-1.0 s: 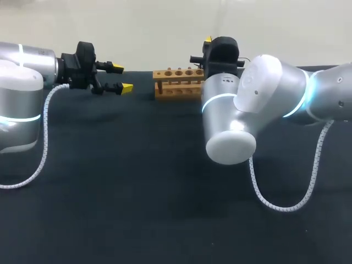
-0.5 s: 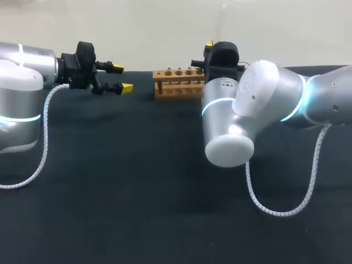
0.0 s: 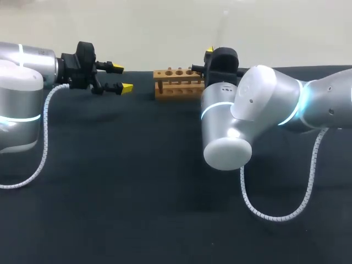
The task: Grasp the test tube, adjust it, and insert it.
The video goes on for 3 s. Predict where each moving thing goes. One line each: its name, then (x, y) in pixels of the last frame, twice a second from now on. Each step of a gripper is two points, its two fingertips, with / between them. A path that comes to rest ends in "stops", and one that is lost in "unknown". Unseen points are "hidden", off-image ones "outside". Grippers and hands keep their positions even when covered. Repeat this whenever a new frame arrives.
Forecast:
clear glass test tube: (218, 43) (216, 48) (214, 54) (212, 59) stops
robot's right gripper: (213, 50)/(220, 51) (210, 57)/(216, 58) (209, 61)/(215, 62) (206, 62)/(217, 64) (202, 58)/(225, 62) (210, 55)/(222, 57) (212, 53)/(219, 54)

